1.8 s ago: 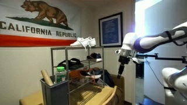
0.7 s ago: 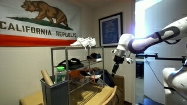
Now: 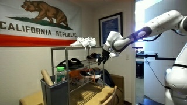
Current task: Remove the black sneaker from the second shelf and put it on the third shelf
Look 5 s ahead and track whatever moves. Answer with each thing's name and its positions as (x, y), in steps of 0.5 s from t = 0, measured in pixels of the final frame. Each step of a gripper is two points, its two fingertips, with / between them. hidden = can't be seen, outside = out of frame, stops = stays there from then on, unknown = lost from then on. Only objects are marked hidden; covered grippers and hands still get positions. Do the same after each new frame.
gripper: (104, 64)/(99, 65) (102, 57)/(96, 57) (104, 52)/(97, 52) (105, 50)/(98, 50) (105, 50)/(98, 50) (105, 51)/(99, 50) (106, 52)/(99, 51) (106, 55)/(100, 53) (105, 54)/(99, 53) (105, 54)/(99, 53) (104, 56)/(99, 54)

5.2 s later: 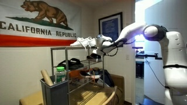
black sneaker with orange laces: (94, 57) (94, 57) (93, 57) (95, 56) (100, 53) (106, 53) (114, 56) (117, 61) (113, 65) (109, 69) (106, 70)
gripper: (104, 56)/(98, 54) (101, 56)/(98, 55) (101, 55)/(99, 54) (102, 54)/(101, 54) (108, 49)/(106, 49) (114, 48)/(112, 48) (120, 50)/(118, 50) (122, 54)/(120, 55) (119, 58)/(117, 58) (115, 62)/(113, 63) (112, 63)/(110, 63)

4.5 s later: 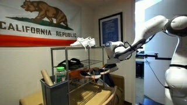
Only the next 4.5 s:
black sneaker with orange laces: (109, 69) (105, 70) (102, 70) (99, 71) (97, 71) stops
gripper: (114, 63)/(113, 63) (112, 63)/(110, 63) (109, 65)/(107, 65) (106, 68)/(105, 68) (104, 68)/(103, 67) (104, 67)/(101, 66) (106, 67)/(100, 65) (108, 61)/(101, 61) (110, 58)/(103, 59) (112, 53)/(105, 54)

